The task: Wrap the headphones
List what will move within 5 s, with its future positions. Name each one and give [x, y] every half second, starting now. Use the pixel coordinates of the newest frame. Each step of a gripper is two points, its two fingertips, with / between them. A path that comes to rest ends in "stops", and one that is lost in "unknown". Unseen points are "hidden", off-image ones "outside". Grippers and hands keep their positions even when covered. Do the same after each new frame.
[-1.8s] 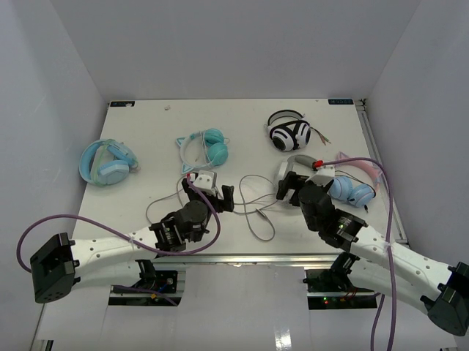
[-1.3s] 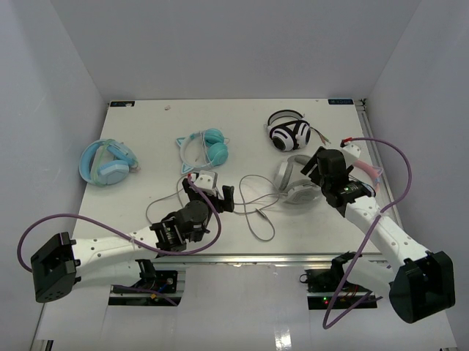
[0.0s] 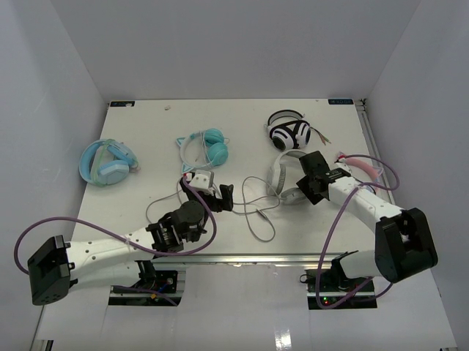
white-grey wired headphones: [292, 178] [282, 185] [273, 199] [270, 204] [271, 206] [272, 207] [272, 208] [272, 210] [264, 198] [251, 169] [246, 145]
robot's left gripper: [207, 180]/[232, 185] [225, 172]/[250, 178] [259, 167]/[278, 182] [255, 171]/[272, 188] [252, 175]/[265, 189] [251, 177]/[261, 186] [253, 180]/[256, 184] [251, 185]/[255, 189] [248, 184]/[251, 187] [216, 147]/[221, 148] [195, 125]/[201, 126]
robot's right gripper: [302, 188]/[309, 197] [299, 190]/[309, 194] [285, 196]/[295, 195] [285, 198]/[294, 197] [286, 200]/[296, 199] [287, 201]/[296, 200] [287, 203]/[296, 201] [287, 205]/[296, 203] [280, 194]/[299, 189] [280, 186]/[298, 173] [272, 191]/[283, 175]

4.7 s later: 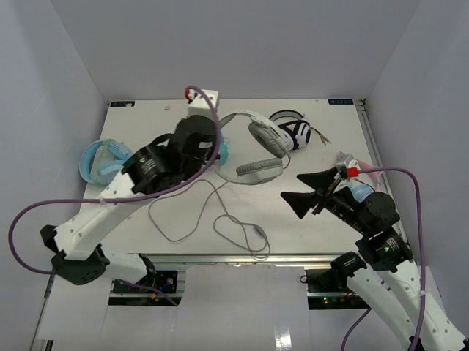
white-grey wired headphones: [251, 148] [244, 143] [248, 148] [237, 161] [237, 173] [245, 220] [255, 239] [250, 221] [243, 205] [237, 189] [236, 172]
robot's left gripper: [209, 136]/[215, 137] [198, 127]/[203, 128] [207, 134]/[212, 134] [200, 142]/[204, 143] [200, 147]/[204, 147] [231, 177]/[233, 180] [243, 214]/[245, 217] [223, 199]/[227, 202] [209, 191]/[214, 192] [204, 179]/[208, 180] [197, 169]/[203, 169]
robot's right gripper: [281, 191]/[296, 175] [269, 191]/[277, 175] [253, 208]/[256, 191] [237, 216]/[238, 204] [228, 225]/[229, 216] [226, 214]/[226, 214] [255, 158]/[255, 158] [274, 162]/[274, 162] [273, 173]/[273, 173] [254, 195]/[254, 195] [242, 205]/[243, 204]

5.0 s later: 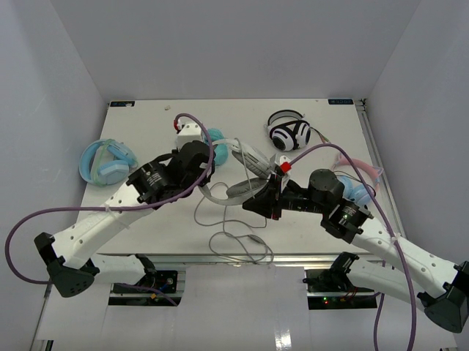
white-grey wired headphones: [236, 172] [236, 155] [234, 150] [231, 150] [229, 149] [229, 154] [244, 187] [249, 198] [247, 200] [243, 199] [238, 192]
robot's left gripper: [197, 167]/[202, 167] [196, 156]/[201, 155] [197, 153]/[202, 151] [198, 152]/[202, 151] [188, 147]/[193, 146] [188, 150]/[193, 149] [215, 182]/[219, 185] [214, 188]/[218, 190] [214, 191]/[218, 194] [208, 189]/[212, 191] [202, 177]/[206, 179]
robot's right gripper: [242, 206]/[242, 204] [237, 216]/[238, 214] [232, 221]/[233, 217] [219, 219]/[221, 214] [231, 228]/[231, 228] [238, 220]/[238, 220] [253, 183]/[253, 183] [266, 165]/[268, 163] [267, 158]/[270, 157] [267, 152]/[268, 152] [254, 160]/[254, 160]

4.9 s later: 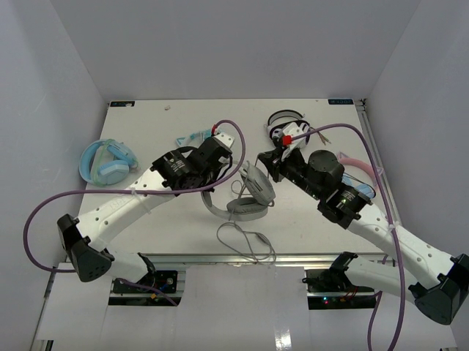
white-grey wired headphones: [240, 192] [233, 192] [230, 191] [229, 186] [230, 179] [232, 171] [234, 168] [235, 161] [236, 148] [233, 142] [231, 141]
robot's left gripper: [203, 178]/[208, 180] [195, 175]/[199, 177] [193, 174]/[198, 175] [194, 171]/[198, 172] [194, 167]/[199, 168] [197, 165]/[202, 166] [200, 161]/[205, 161] [199, 162]/[204, 161] [197, 153]/[203, 152] [194, 150]/[199, 149] [192, 148]/[197, 147]
robot's right gripper: [259, 154]/[259, 154] [245, 171]/[245, 171] [242, 178]/[242, 178] [234, 184]/[234, 183] [234, 182]/[234, 182] [232, 179]/[233, 179] [225, 167]/[225, 167] [228, 179]/[229, 178] [226, 190]/[229, 187] stops

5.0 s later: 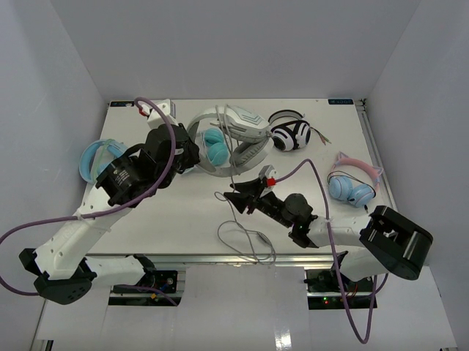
white-grey wired headphones: [231, 140] [229, 143] [229, 139] [227, 150] [236, 175] [244, 188] [243, 185] [240, 182] [235, 175] [231, 173] [232, 170]
robot's left gripper: [192, 148]/[197, 147] [192, 151]/[197, 150] [192, 148]/[197, 146] [171, 136]/[176, 135] [209, 181]/[213, 183] [205, 180]/[209, 182] [208, 174]/[212, 176] [206, 172]/[210, 174] [199, 166]/[204, 168] stops
robot's right gripper: [224, 192]/[230, 184] [220, 200]/[226, 194] [221, 206]/[221, 206] [238, 208]/[238, 208] [262, 164]/[262, 164] [270, 120]/[270, 120] [264, 137]/[264, 137] [260, 144]/[260, 144] [257, 157]/[257, 157] [236, 186]/[237, 186] [233, 195]/[234, 195]

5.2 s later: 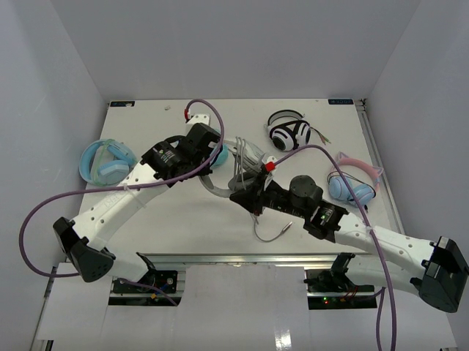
white-grey wired headphones: [234, 167] [238, 158] [237, 152] [236, 151] [232, 152] [250, 176] [250, 185] [247, 189] [244, 182] [239, 179] [235, 176]
robot's left gripper: [198, 164]/[203, 164] [199, 161]/[204, 161] [198, 156]/[203, 155] [196, 155]/[201, 154] [191, 155]/[196, 154] [213, 169]/[218, 171] [217, 176]/[221, 178] [209, 175]/[213, 178] [209, 163]/[212, 166] [208, 153]/[211, 156] [202, 145]/[206, 148]
robot's right gripper: [230, 197]/[230, 196] [227, 207]/[227, 207] [230, 207]/[231, 206] [230, 211]/[231, 210] [234, 209]/[234, 209] [250, 182]/[252, 181] [254, 171]/[255, 170] [263, 152]/[263, 152] [265, 159]/[265, 159] [257, 155]/[257, 155] [256, 159]/[256, 159]

